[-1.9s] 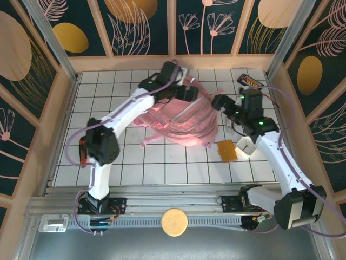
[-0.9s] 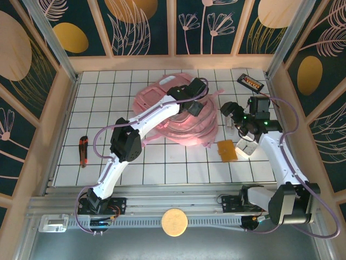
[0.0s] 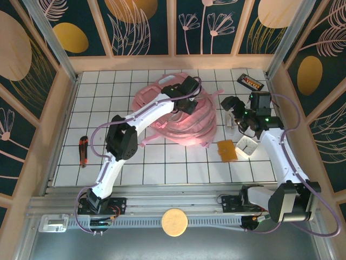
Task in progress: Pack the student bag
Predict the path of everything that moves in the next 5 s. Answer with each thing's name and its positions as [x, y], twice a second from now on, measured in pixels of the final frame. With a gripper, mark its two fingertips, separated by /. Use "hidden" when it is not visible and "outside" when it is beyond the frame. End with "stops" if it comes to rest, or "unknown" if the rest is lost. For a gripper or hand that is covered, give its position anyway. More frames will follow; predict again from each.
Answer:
pink backpack: [176, 109] [172, 109] [166, 113] [159, 117] stops
robot's left gripper: [187, 106]/[187, 106] [177, 102]/[178, 102] [174, 99]/[175, 100] [162, 105]/[163, 105] [161, 105]/[162, 106] [161, 110]/[162, 110] [161, 111]/[162, 112] stops
robot's right gripper: [223, 105]/[234, 119] [227, 97]/[238, 110] [223, 97]/[235, 109] [201, 107]/[215, 115] [214, 115]/[233, 121] [225, 114]/[243, 120] [222, 118]/[238, 122] [224, 123]/[237, 126] [226, 123]/[236, 125] stops

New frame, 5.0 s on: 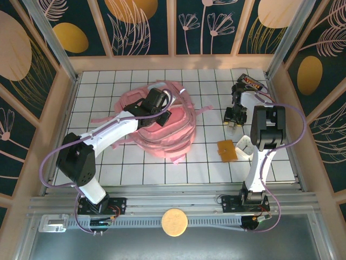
pink backpack: [158, 119] [158, 119] [158, 119] [158, 119] [161, 119] [163, 118] stops
small clear plastic case: [233, 124] [230, 121] [227, 117] [222, 107] [198, 114] [179, 117] [171, 116] stops
robot's left gripper: [164, 112]/[165, 112] [164, 112]/[165, 112] [164, 112]/[165, 112] [164, 108]/[165, 109] [169, 104]/[169, 104] [170, 104]/[171, 104] [171, 101]/[171, 101] [170, 99]/[171, 99] [170, 100]/[171, 100] [169, 102]/[169, 102] [168, 103]/[168, 103]
robot's right gripper: [227, 123]/[236, 125] [226, 122]/[234, 125] [222, 113]/[230, 117] [217, 102]/[223, 107] [194, 106]/[199, 111] [177, 108]/[181, 113] [171, 110]/[174, 117] [168, 107]/[173, 117] [171, 110]/[178, 118] [180, 109]/[193, 116] [231, 106]/[243, 118]

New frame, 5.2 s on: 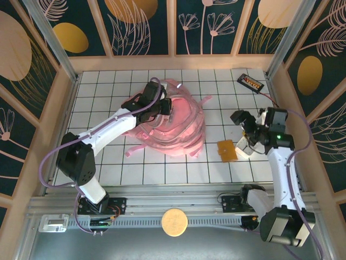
orange wallet: [227, 151] [227, 151] [227, 151] [227, 151] [227, 151] [227, 150] [227, 150] [226, 149] [225, 148] [226, 144] [231, 124]
robot's right gripper: [232, 118]/[242, 132] [223, 146]/[228, 160] [222, 156]/[226, 170] [223, 159]/[227, 172] [224, 159]/[228, 171] [225, 159]/[228, 170] [230, 152]/[233, 162] [232, 149]/[234, 157] [232, 150]/[234, 155] [234, 148]/[234, 148] [240, 127]/[240, 127]

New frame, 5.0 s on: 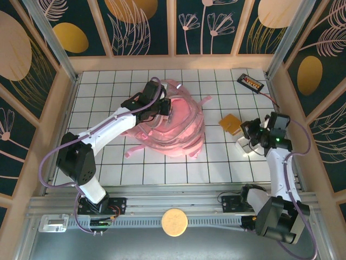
orange wallet: [231, 124] [224, 101] [203, 96] [186, 103] [182, 111] [183, 115] [172, 117] [168, 110] stops
robot's left gripper: [166, 104]/[167, 104] [166, 104]/[167, 104] [166, 104]/[166, 104] [166, 104]/[166, 104] [166, 104]/[166, 104] [166, 104]/[166, 104] [168, 104]/[168, 104] [168, 104]/[168, 104] [169, 103]/[170, 103] [161, 94]/[179, 96] [135, 121]/[146, 112]
robot's right gripper: [240, 126]/[240, 126] [237, 101]/[237, 101] [212, 93]/[212, 93] [197, 101]/[197, 101] [190, 108]/[190, 108] [193, 110]/[193, 110] [181, 112]/[181, 112] [176, 105]/[177, 105] [189, 95]/[194, 102] [196, 108]/[203, 115] [185, 117]/[194, 123]

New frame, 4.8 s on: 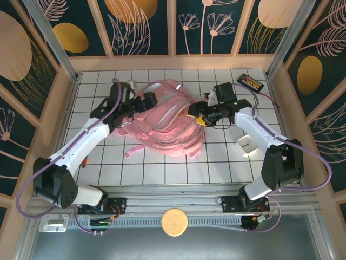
pink backpack: [164, 119] [164, 119] [164, 119] [166, 117] [169, 110] [169, 110] [169, 110] [169, 110] [169, 110] stops
robot's left gripper: [140, 104]/[155, 98] [135, 119]/[144, 110] [133, 124]/[141, 114] [132, 120]/[140, 110] [132, 122]/[140, 111] [134, 125]/[140, 114] [142, 126]/[147, 115] [147, 127]/[151, 117] [153, 125]/[155, 119] [159, 123]/[159, 122] [161, 122]/[161, 121]
robot's right gripper: [187, 115]/[196, 121] [185, 119]/[193, 124] [186, 128]/[195, 132] [197, 121]/[197, 121] [201, 104]/[201, 104] [209, 109]/[214, 112] [184, 123]/[189, 124] [174, 129]/[180, 129] [170, 128]/[177, 129] [171, 128]/[179, 129] [170, 124]/[177, 125]

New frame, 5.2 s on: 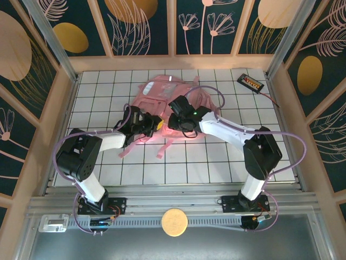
robot's left gripper: [163, 122]/[163, 121] [163, 122]/[163, 121] [163, 122]/[163, 121] [163, 122]/[163, 121] [164, 122]/[164, 121] [163, 123]/[163, 122] [159, 124]/[159, 124] [148, 115]/[149, 115] [140, 123]/[142, 117] [152, 128]/[154, 121] [156, 128]/[158, 121]
robot's right gripper: [172, 124]/[179, 125] [175, 123]/[181, 125] [177, 123]/[180, 124] [179, 124]/[179, 124] [181, 124]/[181, 124] [190, 126]/[190, 126] [190, 125]/[190, 125] [175, 130]/[175, 130] [166, 130]/[167, 130] stops

